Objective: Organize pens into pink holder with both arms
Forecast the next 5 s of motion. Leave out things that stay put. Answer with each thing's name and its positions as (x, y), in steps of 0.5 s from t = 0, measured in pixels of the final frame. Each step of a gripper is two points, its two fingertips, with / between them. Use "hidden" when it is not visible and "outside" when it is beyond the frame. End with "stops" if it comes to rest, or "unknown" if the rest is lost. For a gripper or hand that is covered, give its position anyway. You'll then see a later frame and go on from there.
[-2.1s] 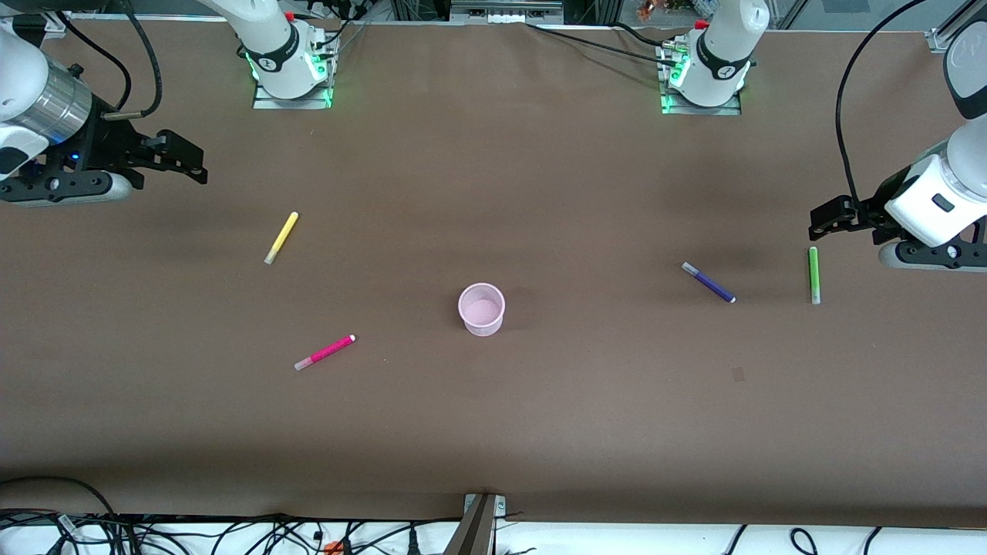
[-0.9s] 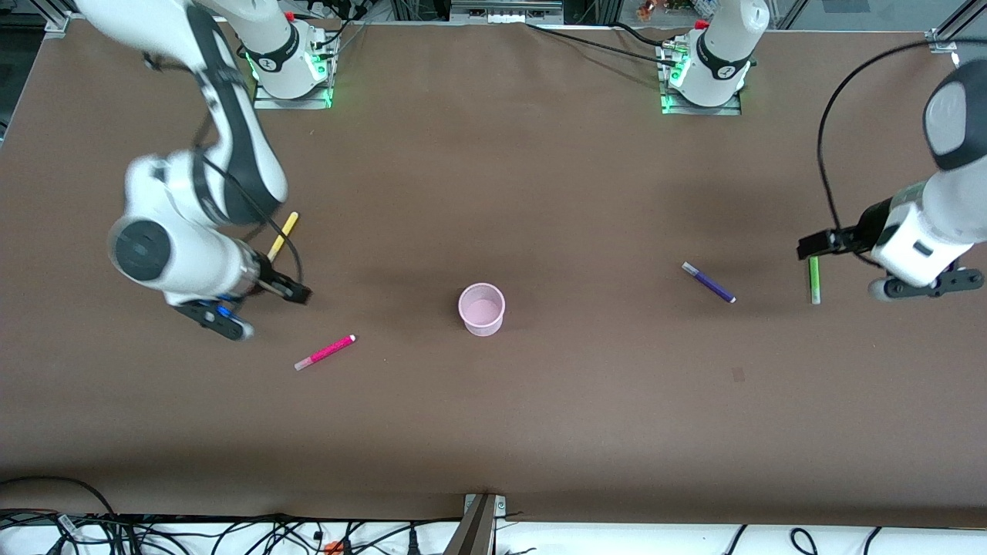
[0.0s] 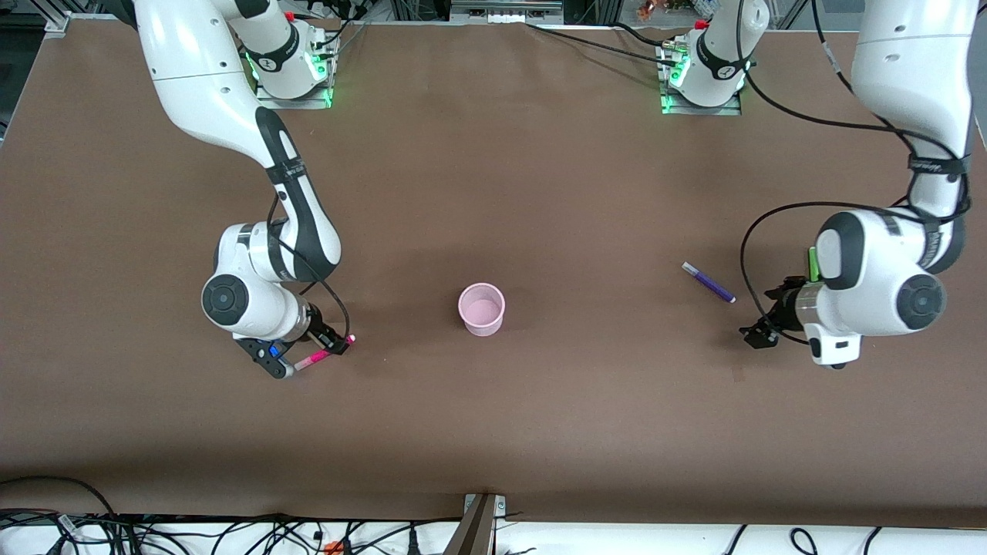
pink pen: (325, 351) (325, 351) (331, 356) (379, 336) (430, 314) (478, 304) stops
purple pen: (709, 282) (709, 282) (709, 282) (709, 282) (709, 282) (718, 292) (728, 303) (721, 307) (700, 309) (674, 311) (595, 291)
robot's left gripper: (741, 331)/(764, 297) (720, 320)/(740, 289) (713, 300)/(722, 286) (711, 294)/(720, 280) (713, 289)/(717, 283) (721, 300)/(725, 295) (740, 316)/(744, 309) (728, 318)/(731, 311) (723, 319)/(726, 312) (688, 323)/(690, 315) (602, 299)/(604, 291)
robot's right gripper: (317, 318)/(343, 342) (329, 334)/(346, 350) (343, 341)/(348, 346) (372, 317)/(377, 322) (433, 292)/(436, 299) (493, 294)/(494, 302) (501, 296)/(502, 304) (501, 294)/(502, 302) (496, 284)/(500, 310) (412, 292)/(430, 329) (325, 257)/(362, 278)

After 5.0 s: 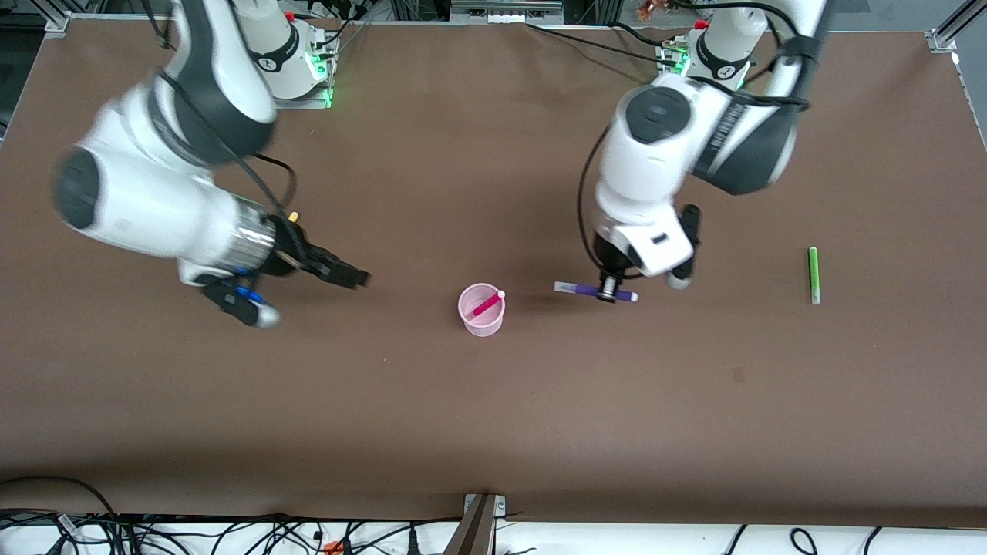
purple pen: (595, 291) (564, 295) (533, 299) (504, 302) (501, 302) (497, 302) (492, 306) (479, 313) stops
robot's left gripper: (603, 299)/(605, 291) (546, 301)/(549, 294) (518, 310)/(522, 305) (507, 306)/(512, 301) (503, 304)/(508, 299) (497, 306)/(502, 301) (493, 310)/(502, 300) (497, 326)/(515, 306) (566, 353)/(587, 312) (686, 317)/(721, 276) (797, 266)/(852, 246)
robot's right gripper: (326, 258)/(363, 279) (207, 210)/(258, 216) (135, 182)/(189, 183) (128, 184)/(185, 184) (114, 201)/(175, 201) (118, 197)/(178, 197) (125, 197)/(184, 196) stops

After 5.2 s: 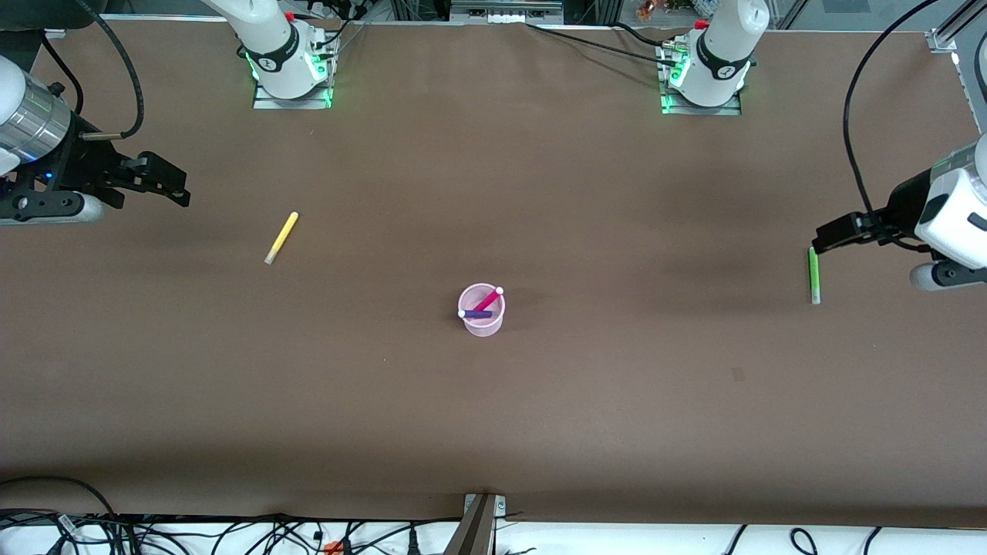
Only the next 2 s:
robot's left gripper: (816, 246)/(874, 238) (806, 229)/(864, 233) stops

